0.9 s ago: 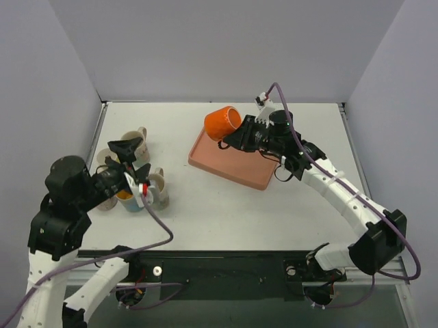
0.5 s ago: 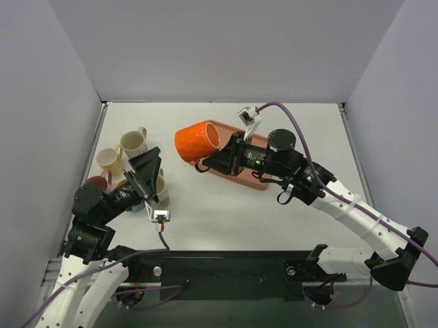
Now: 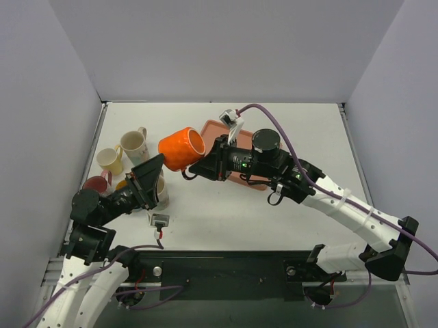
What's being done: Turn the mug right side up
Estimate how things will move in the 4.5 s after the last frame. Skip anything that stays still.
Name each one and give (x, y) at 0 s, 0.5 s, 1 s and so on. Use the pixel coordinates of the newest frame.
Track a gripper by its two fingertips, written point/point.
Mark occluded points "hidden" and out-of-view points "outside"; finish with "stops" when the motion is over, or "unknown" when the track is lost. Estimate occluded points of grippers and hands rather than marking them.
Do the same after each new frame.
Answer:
orange mug with black handle: (181, 150) (170, 155) (160, 136) (165, 137) (164, 154) (165, 160) stops
robot's left gripper: (164, 155)/(165, 156) (168, 156)/(168, 156) (153, 130)/(153, 130) (157, 130)/(157, 130) (156, 151)/(156, 151) (156, 160)/(156, 160) (155, 141)/(162, 145) (147, 142)/(160, 148) (128, 167)/(150, 171) (123, 169)/(146, 169)
robot's right gripper: (190, 168)/(192, 167) (181, 172)/(183, 170) (225, 150)/(246, 145) (239, 161)/(262, 156) (242, 166)/(265, 161) (243, 166)/(266, 162) (258, 167)/(282, 164) (297, 179)/(323, 182) (302, 187)/(327, 192) (303, 187)/(327, 192)

